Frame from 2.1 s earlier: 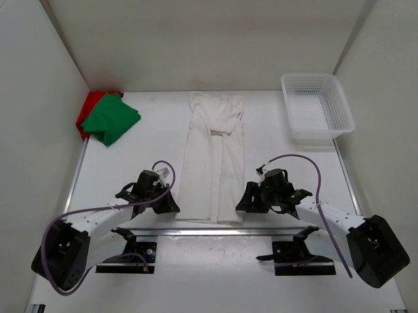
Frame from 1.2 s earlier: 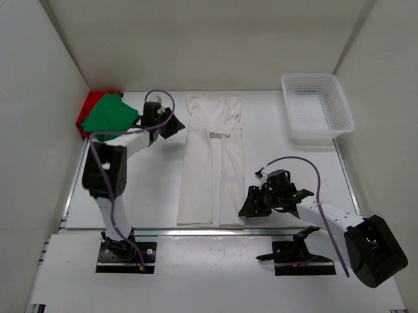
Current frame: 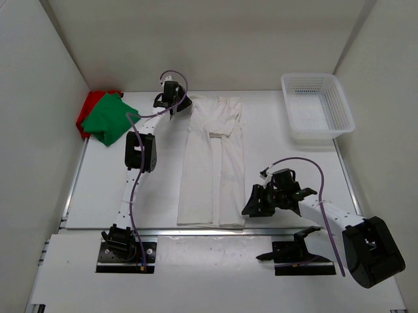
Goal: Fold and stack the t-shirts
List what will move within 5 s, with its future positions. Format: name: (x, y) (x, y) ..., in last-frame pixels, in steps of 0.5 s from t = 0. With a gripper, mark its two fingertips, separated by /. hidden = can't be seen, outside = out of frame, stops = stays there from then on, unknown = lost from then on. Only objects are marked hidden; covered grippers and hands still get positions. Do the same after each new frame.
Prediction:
white t-shirt: (213, 163) (214, 163) (215, 163) (215, 163) (215, 163) (215, 163) (215, 163) (215, 161) (215, 149) (215, 140) (215, 137)
robot's left gripper: (186, 105)/(190, 102) (189, 102)/(189, 102) (187, 93)/(188, 91) (181, 106)/(183, 104) (174, 154)/(181, 151) (175, 213)/(184, 211) (181, 221)/(185, 220) (184, 221)/(184, 221) (184, 174)/(184, 174) (185, 145)/(185, 145) (187, 134)/(187, 134)
robot's right gripper: (242, 213)/(250, 215) (244, 221)/(245, 221) (248, 221)/(249, 221) (245, 215)/(253, 218) (245, 216)/(252, 218) (246, 217)/(252, 218) (245, 220)/(251, 221) (248, 225)/(249, 226) (248, 182)/(250, 182) (249, 148)/(250, 148) (246, 135)/(247, 136)

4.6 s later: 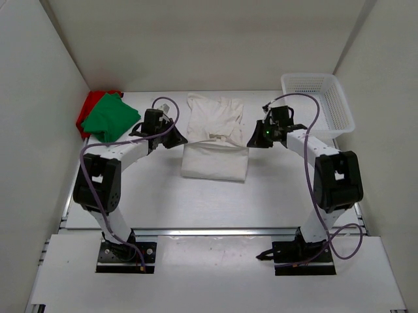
white t-shirt: (215, 139) (215, 137) (216, 136) (216, 136) (216, 136) (216, 136) (216, 136) (216, 142) (217, 156) (216, 154) (216, 144)
robot's left gripper: (186, 141)/(186, 141) (186, 134)/(187, 134) (192, 138)/(195, 137) (189, 163)/(192, 162) (185, 166)/(188, 164) (176, 169)/(181, 165) (178, 170)/(184, 166) (186, 168)/(186, 168) (179, 191)/(179, 191) (181, 155)/(181, 155) (187, 124)/(187, 124)
robot's right gripper: (248, 145)/(249, 145) (246, 135)/(248, 136) (231, 126)/(232, 126) (217, 138)/(218, 138) (218, 138)/(220, 138) (235, 157)/(236, 158) (240, 173)/(247, 176) (241, 170)/(242, 171) (241, 204)/(243, 204) (246, 156)/(248, 157) (246, 119)/(247, 120)

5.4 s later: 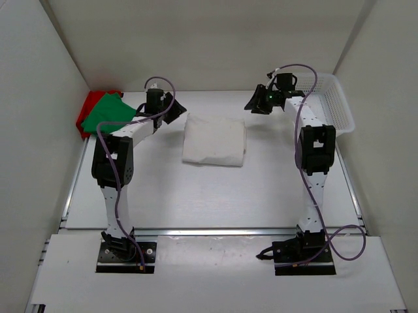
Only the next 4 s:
white t-shirt: (214, 140) (215, 142) (216, 143) (216, 143) (219, 143) (216, 133) (153, 96) (110, 113) (110, 113)
robot's left gripper: (179, 115)/(186, 110) (202, 113)/(207, 110) (191, 118)/(195, 115) (177, 123)/(187, 118) (186, 143)/(194, 140) (208, 129)/(208, 129) (129, 88)/(131, 85) (113, 138)/(120, 122) (147, 152)/(161, 141)
robot's right gripper: (244, 109)/(251, 112) (228, 132)/(229, 133) (232, 149)/(233, 149) (233, 145)/(240, 147) (236, 161)/(243, 164) (237, 163)/(244, 166) (236, 171)/(243, 173) (228, 186)/(242, 189) (218, 195)/(233, 193)

